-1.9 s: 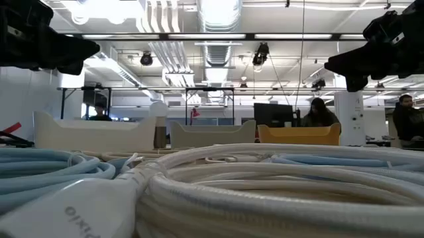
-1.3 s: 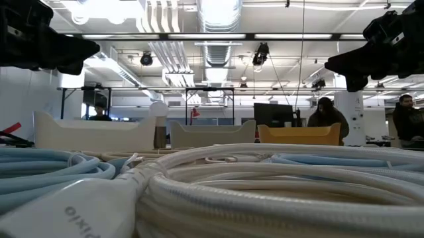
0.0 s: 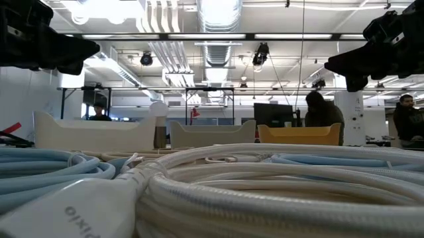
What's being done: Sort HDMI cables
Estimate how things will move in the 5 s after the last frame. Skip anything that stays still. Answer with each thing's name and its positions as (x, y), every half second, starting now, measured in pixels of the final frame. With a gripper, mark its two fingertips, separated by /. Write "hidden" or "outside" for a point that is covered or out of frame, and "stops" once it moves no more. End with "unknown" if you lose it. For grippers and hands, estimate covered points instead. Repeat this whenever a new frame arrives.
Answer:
robot's left gripper: (99, 58)/(95, 55) (99, 58)/(95, 55) (99, 58)/(95, 55) (99, 58)/(95, 55) (99, 58)/(95, 55) (99, 58)/(95, 55) (99, 58)/(95, 55) (99, 58)/(95, 55) (100, 32)/(95, 26) (105, 24)/(101, 16) (146, 34)/(145, 25)
robot's right gripper: (328, 62)/(326, 66) (328, 62)/(326, 66) (328, 62)/(326, 66) (328, 62)/(326, 66) (328, 63)/(326, 66) (329, 62)/(326, 66) (328, 60)/(326, 64) (328, 61)/(325, 65) (324, 62)/(319, 68) (317, 48)/(312, 54) (311, 53)/(306, 60)

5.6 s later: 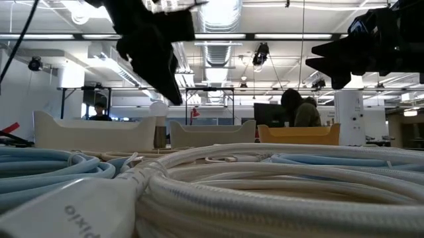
beige coiled cable: (151, 158) (151, 158) (166, 149) (183, 119) (149, 85) (103, 114) (104, 121) (105, 129) stops
robot's left gripper: (182, 100)/(180, 100) (182, 145)/(181, 150) (178, 165)/(176, 169) (204, 117)/(204, 117) (150, 71)/(150, 72) (113, 101)/(113, 102) (116, 102)/(115, 107) (121, 97)/(121, 106) (109, 87)/(106, 82) outside outside
robot's right gripper: (310, 52)/(305, 62) (310, 53)/(305, 61) (310, 54)/(305, 63) (309, 46)/(303, 56) (308, 46)/(303, 56) (308, 47)/(303, 56) (308, 47)/(303, 56) (308, 47)/(303, 56) (309, 35)/(304, 43) (312, 13)/(307, 22) (299, 17)/(295, 24)

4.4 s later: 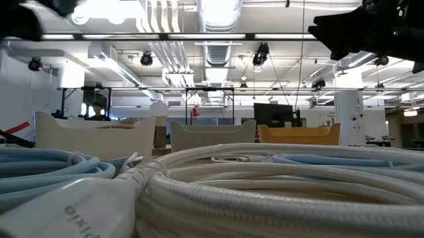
beige coiled cable: hidden hidden hidden hidden hidden (46, 48) (34, 71) (90, 85) (114, 102) (103, 112) (105, 111)
light blue coiled cable: (53, 177) (53, 177) (55, 177) (59, 173) (65, 155) (94, 134) (119, 162) stops
robot's left gripper: outside outside outside outside outside (49, 20)/(49, 20) (25, 45)/(25, 45) (135, 37)/(135, 38) (109, 84)/(109, 84) (108, 102)/(108, 103) (115, 92)/(114, 99)
robot's right gripper: (312, 20)/(307, 28) (303, 12)/(299, 20) (280, 46)/(277, 54) (259, 75)/(257, 80) (256, 73)/(256, 78) (259, 77)/(258, 81) (259, 78)/(259, 82) (261, 82)/(261, 86) (265, 89)/(265, 92) (265, 90)/(265, 92) (272, 100)/(271, 103)

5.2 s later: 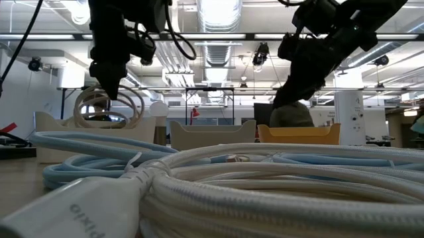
beige coiled cable: (107, 110) (99, 116) (99, 115) (100, 115) (100, 117) stops
beige coiled cable: hidden hidden hidden hidden hidden (343, 147) (337, 142) (326, 134) (294, 103) (274, 69) (272, 43)
small white coiled cable: (232, 157) (232, 157) (232, 157) (232, 157) (232, 157) (232, 157) (230, 157) (227, 156) (217, 154) (211, 153) (211, 153)
robot's left gripper: (114, 91)/(113, 98) (100, 102)/(98, 108) (103, 106)/(98, 114) (115, 89)/(109, 93) (174, 80)/(171, 82) (188, 75)/(187, 76) (184, 88)/(180, 92) (202, 91)/(209, 88) (220, 75)/(230, 64) (222, 72)/(232, 60) (234, 55)/(240, 41)
robot's right gripper: (274, 103)/(274, 107) (279, 99)/(276, 104) (284, 94)/(280, 101) (284, 89)/(280, 96) (292, 99)/(288, 105) (331, 151)/(329, 147) (336, 169)/(335, 165) (324, 140)/(324, 140) (283, 88)/(283, 88) (275, 39)/(275, 39) (270, 37)/(271, 37)

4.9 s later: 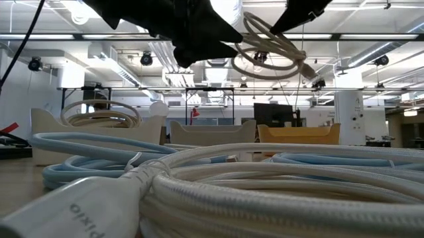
beige coiled cable: (272, 48) (273, 24) (264, 20) (259, 29) (255, 37) (247, 49) (197, 54) (135, 58) (103, 83) (93, 96) (91, 100)
robot's left gripper: (234, 54)/(240, 39) (233, 56)/(239, 40) (246, 8)/outside (245, 17)/outside (243, 21)/outside (239, 37)/(241, 33) (203, 33)/(204, 30) (126, 37)/(126, 34) (97, 69)/(97, 66) (93, 94)/(95, 89) (81, 106)/(84, 97)
robot's right gripper: (271, 35)/(271, 35) (276, 12)/(276, 12) (263, 13)/(263, 13) (255, 27)/(255, 27) (256, 27)/(256, 27) (255, 28)/(256, 28) (264, 44)/(264, 45) (268, 54)/(268, 55) stops

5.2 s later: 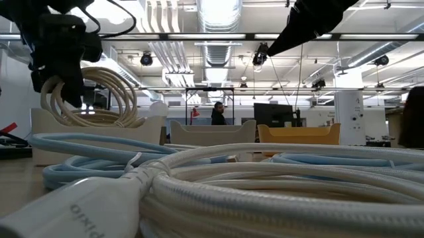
small white coiled cable: (211, 153) (211, 153) (211, 153) (211, 153) (211, 153) (212, 151) (219, 104) (219, 93) (217, 123) (218, 130) (219, 132)
robot's left gripper: (80, 102)/(85, 92) (76, 77)/(81, 72) (114, 67)/(119, 64) (142, 59)/(146, 56) (145, 67)/(149, 64) stops
robot's right gripper: (268, 55)/(268, 55) (268, 55)/(268, 54) (266, 55)/(266, 55) (227, 93)/(225, 93) (211, 157)/(208, 150) (213, 163)/(212, 159) (222, 101)/(222, 101) (210, 88)/(211, 86) (209, 133)/(211, 130) (209, 135)/(213, 129) (209, 127)/(213, 119)

